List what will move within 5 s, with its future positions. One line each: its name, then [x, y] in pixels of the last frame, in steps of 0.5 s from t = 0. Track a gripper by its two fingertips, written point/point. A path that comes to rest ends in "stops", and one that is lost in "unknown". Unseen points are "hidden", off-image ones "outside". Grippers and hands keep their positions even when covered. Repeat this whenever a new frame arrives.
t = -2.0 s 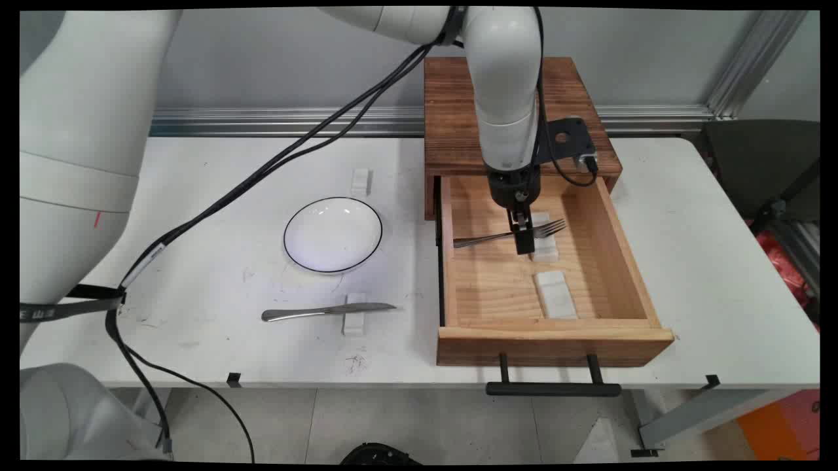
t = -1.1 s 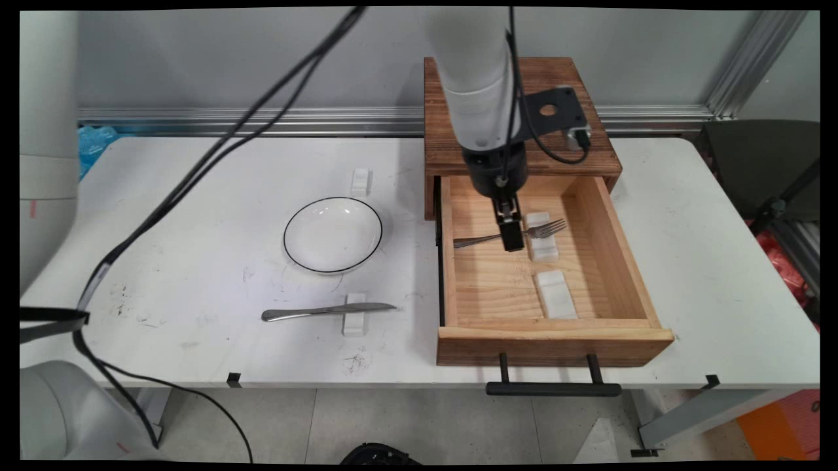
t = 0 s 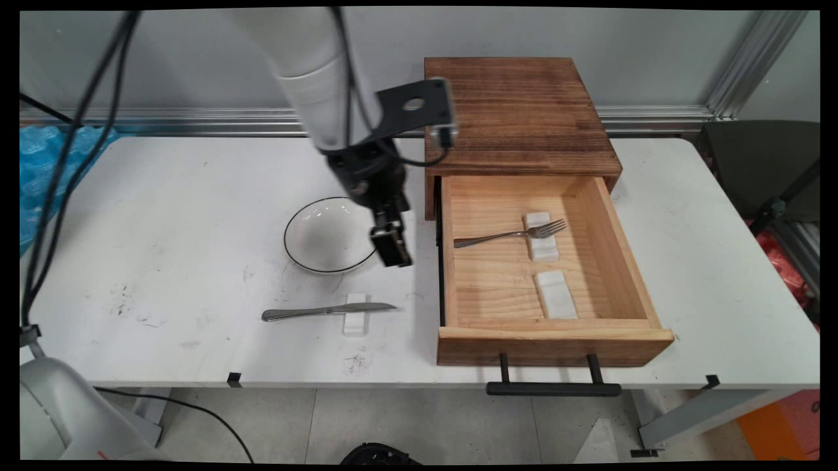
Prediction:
black robot gripper: [399, 266]/[403, 251] [331, 276]/[337, 261] [280, 288]/[293, 272] [260, 295]/[274, 280] [265, 316]/[278, 300] [284, 335]/[296, 314] [300, 341]/[309, 313] [302, 335]/[308, 312] [301, 328]/[305, 312] [300, 321]/[302, 311] [293, 316]/[296, 306]

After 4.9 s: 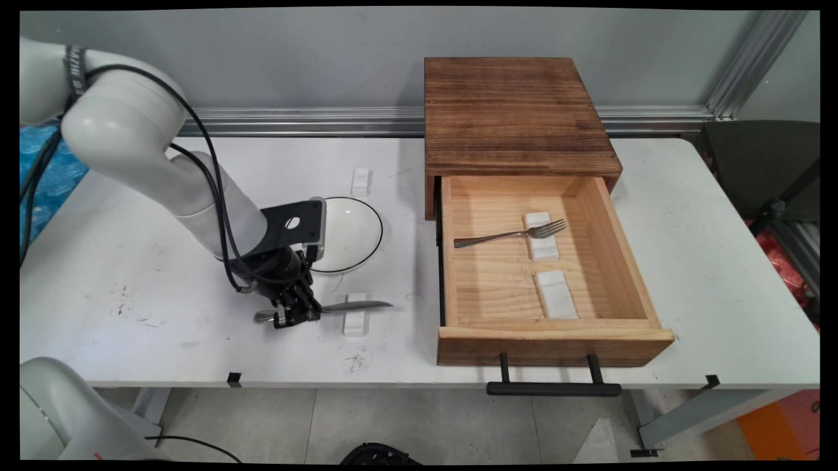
silver table knife: [323, 309] [306, 298] [326, 277] [348, 256] [375, 238] [439, 233] [492, 242] [527, 258] [540, 274] [540, 285] [538, 288]
black robot gripper: [299, 319]/[301, 309] [279, 308]/[283, 298] [297, 288]/[301, 278] [317, 267]/[321, 257] [345, 248]/[348, 239] [416, 245]/[416, 234] [477, 253]/[475, 242] [519, 270]/[516, 257] [535, 286]/[533, 273] [537, 296]/[535, 283] [537, 300]/[534, 287]

